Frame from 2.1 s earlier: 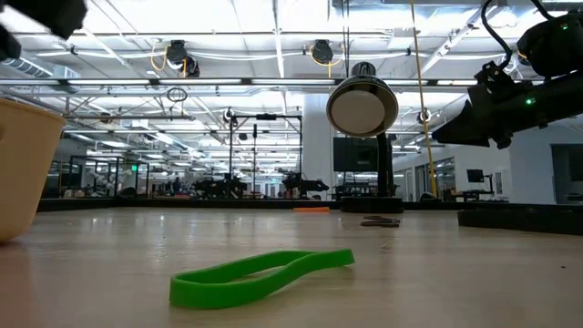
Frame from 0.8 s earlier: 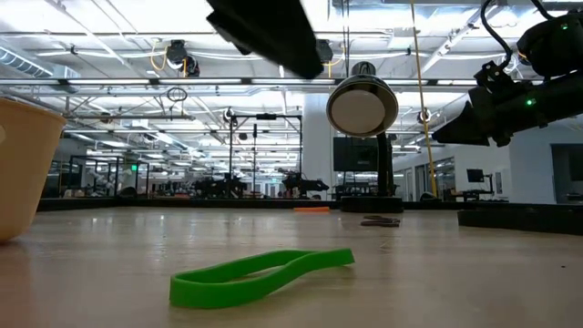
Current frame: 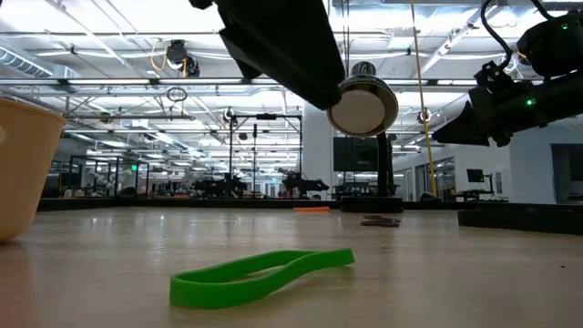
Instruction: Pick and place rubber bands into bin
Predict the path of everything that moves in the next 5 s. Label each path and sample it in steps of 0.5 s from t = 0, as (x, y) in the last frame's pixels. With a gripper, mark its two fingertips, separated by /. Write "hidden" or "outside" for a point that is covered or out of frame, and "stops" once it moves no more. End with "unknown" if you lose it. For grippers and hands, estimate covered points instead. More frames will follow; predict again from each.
robot's left gripper: (332, 101)/(334, 84) (325, 109)/(325, 85) (345, 108)/(369, 49) (321, 151)/(330, 131) (311, 213)/(317, 214) (293, 256)/(294, 263) (303, 267)/(303, 267) (324, 54)/(325, 54) outside outside outside

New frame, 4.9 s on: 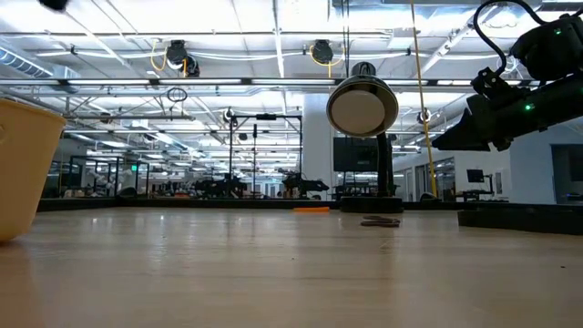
wide black rubber band: (523, 220) (523, 220) (523, 220) (523, 220) (523, 220) (523, 220) (523, 220) (523, 220) (523, 220) (521, 220) (491, 207)
robot's left gripper: outside outside outside (147, 18)/outside (206, 45)/(208, 24) (183, 40)/(181, 23) (182, 80)/(179, 67) (187, 78)/(185, 64) (189, 75)/(187, 61) stops
robot's right gripper: (436, 147)/(440, 148) (436, 147)/(440, 148) (436, 147)/(440, 148) (434, 143)/(439, 144) (427, 121)/(427, 127) (406, 106)/(406, 110) (429, 168)/(423, 168) (466, 205)/(456, 203) (477, 208)/(467, 205) (477, 220)/(473, 219) (436, 197)/(435, 197)

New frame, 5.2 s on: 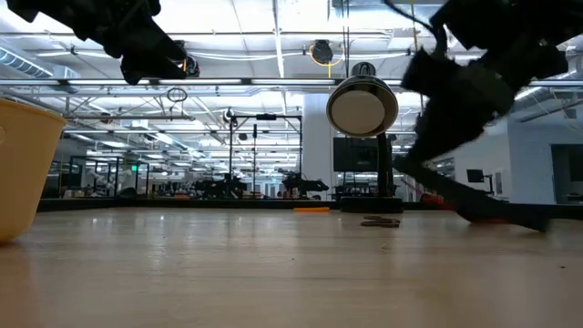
wide black rubber band: (472, 199) (349, 100) (346, 87) (350, 84) (354, 82) (357, 79) (348, 83) (351, 81) (345, 85) (353, 110) (367, 177)
thin red rubber band: (446, 200) (312, 118) (327, 108) (335, 108) (343, 107) (348, 105) (329, 108) (327, 111) (285, 128) (176, 119) (105, 41)
robot's left gripper: (187, 76)/(186, 58) (202, 51)/(199, 29) (253, 65)/(253, 42) (280, 70)/(281, 45) (322, 69)/(327, 46) (322, 68)/(328, 47) (325, 56)/(325, 55) (325, 58)/(325, 58) (303, 76)/(303, 76) (187, 63)/(187, 63) outside
robot's right gripper: (398, 166)/(398, 166) (338, 58)/(338, 58) (335, 42)/(335, 42) (335, 40)/(335, 40) (335, 40)/(335, 40) (334, 38)/(334, 38) (334, 38)/(334, 38) (334, 37)/(334, 39) (334, 37)/(334, 40) (338, 71)/(338, 73) (359, 155)/(360, 155)

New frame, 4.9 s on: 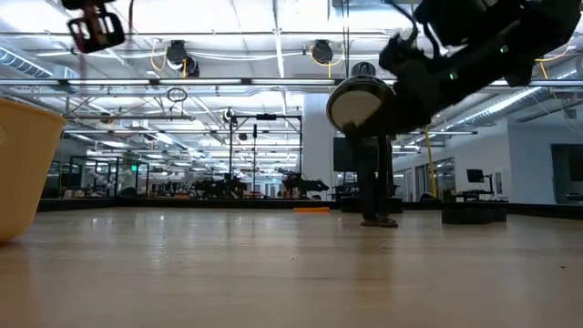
wide black rubber band: (367, 173) (364, 194) (363, 206) (363, 207) (363, 207) (363, 207) (326, 213) (317, 214) stops
robot's left gripper: outside outside outside outside outside outside outside (211, 44)/(213, 10) (221, 65)/(223, 40) stops
robot's right gripper: (353, 138)/(353, 139) (370, 194)/(370, 193) (368, 194)/(368, 194) (368, 194)/(368, 194) (368, 194)/(368, 194) (368, 194)/(368, 193) (335, 148)/(335, 149) (335, 138)/(334, 139) (342, 149)/(339, 151) (356, 173)/(348, 171) (360, 183)/(351, 176)

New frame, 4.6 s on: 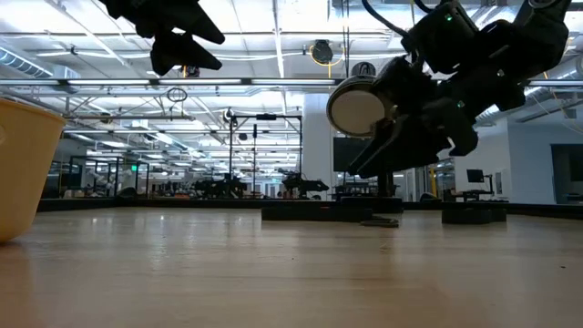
wide black rubber band: (317, 214) (317, 214) (313, 208) (309, 200) (306, 171) (308, 62) (318, 84) (312, 79) (313, 78) stops
robot's left gripper: (222, 67)/(224, 42) (222, 67)/(225, 43) (222, 67)/(225, 43) (222, 67)/(225, 44) (222, 68)/(225, 45) (241, 88)/(245, 80) (272, 85)/(284, 81) (281, 72)/(294, 63) (283, 63)/(296, 53) (289, 53)/(301, 43) (299, 42)/(300, 42)
robot's right gripper: (359, 177)/(349, 173) (362, 188)/(354, 181) (345, 221)/(340, 213) (349, 228)/(349, 228) (316, 146)/(316, 146) (309, 28)/(309, 28) (309, 36)/(309, 36) (305, 46)/(305, 46) (304, 44)/(304, 44) (303, 34)/(303, 34) (303, 35)/(303, 35)

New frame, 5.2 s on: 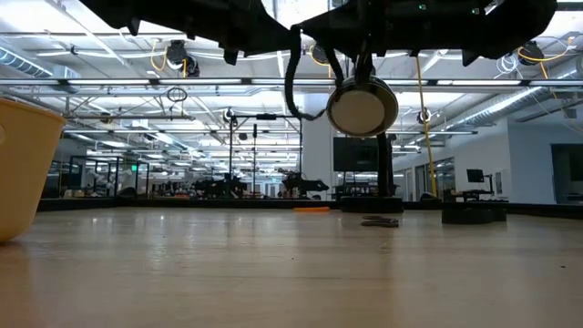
wide black rubber band: (313, 73) (296, 77) (270, 80) (180, 32) (23, 33) hidden hidden hidden hidden hidden hidden
robot's left gripper: (299, 42)/(300, 42) (299, 42)/(299, 42) (273, 48)/(273, 48) outside outside outside outside outside (94, 14)/outside (187, 0)/outside (206, 38)/(205, 19)
robot's right gripper: (303, 28)/(303, 30) (303, 20)/(303, 36) (319, 50)/(319, 68) (339, 99)/(336, 108) (346, 118)/(342, 123) (352, 129)/(350, 134) (348, 120)/(346, 127) (348, 121)/(346, 127) (358, 147)/(359, 149) (384, 179)/(386, 177) (445, 174)/(427, 167)

